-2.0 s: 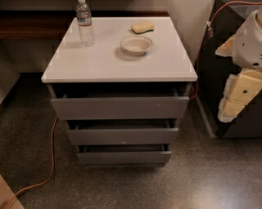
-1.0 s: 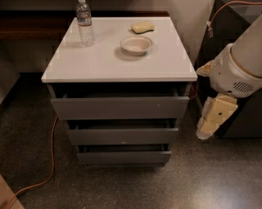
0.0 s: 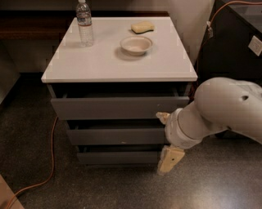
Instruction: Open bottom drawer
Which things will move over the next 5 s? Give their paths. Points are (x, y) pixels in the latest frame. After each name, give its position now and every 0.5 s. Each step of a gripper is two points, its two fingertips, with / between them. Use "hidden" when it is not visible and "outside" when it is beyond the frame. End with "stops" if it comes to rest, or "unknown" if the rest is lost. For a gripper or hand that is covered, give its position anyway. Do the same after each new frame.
robot gripper with yellow fingers: (157, 114)/(160, 174) (143, 127)/(148, 185) (137, 135)/(143, 193) (133, 144)/(141, 196) (135, 147)/(143, 194) (137, 147)/(144, 189) (138, 148)/(142, 185) (137, 150)/(141, 186) (136, 152)/(140, 187) (136, 151)/(139, 184) (136, 149)/(138, 180)

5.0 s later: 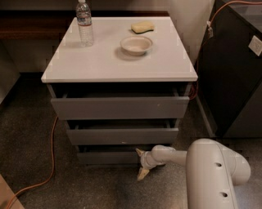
gray drawer: (124, 155) (124, 155) (124, 155) (124, 155) (124, 157) (124, 159) stops
robot gripper with yellow fingers: (136, 149)/(138, 180) (137, 146)/(137, 176) (138, 145)/(137, 173) (136, 147)/(135, 169) (134, 153)/(134, 163) (133, 157)/(133, 166) (133, 158)/(132, 167) (133, 158)/(132, 168) (132, 159)/(132, 168) stops

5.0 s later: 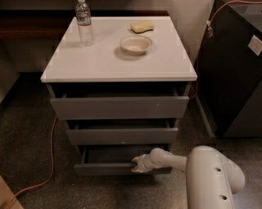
gray drawer: (124, 160) (124, 161) (124, 162) (124, 163) (124, 164) (124, 166) (124, 168) stops
robot gripper with yellow fingers: (132, 161)/(131, 170) (131, 161)/(131, 171) (131, 163)/(131, 172) (131, 165)/(131, 175) (131, 167)/(131, 177) (130, 171)/(130, 182) (130, 176)/(130, 187) (129, 172)/(130, 190) (127, 168)/(128, 186) (126, 165)/(127, 179) (125, 166)/(126, 176)

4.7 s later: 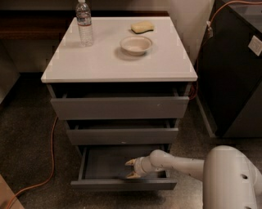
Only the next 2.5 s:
gray drawer: (124, 169) (124, 169) (124, 169) (124, 169) (124, 170) (124, 175)
robot gripper with yellow fingers: (125, 164)/(126, 177) (124, 166)/(126, 175) (124, 169)/(125, 174) (123, 172)/(124, 174) (122, 176)/(123, 179) (122, 185)/(123, 188)

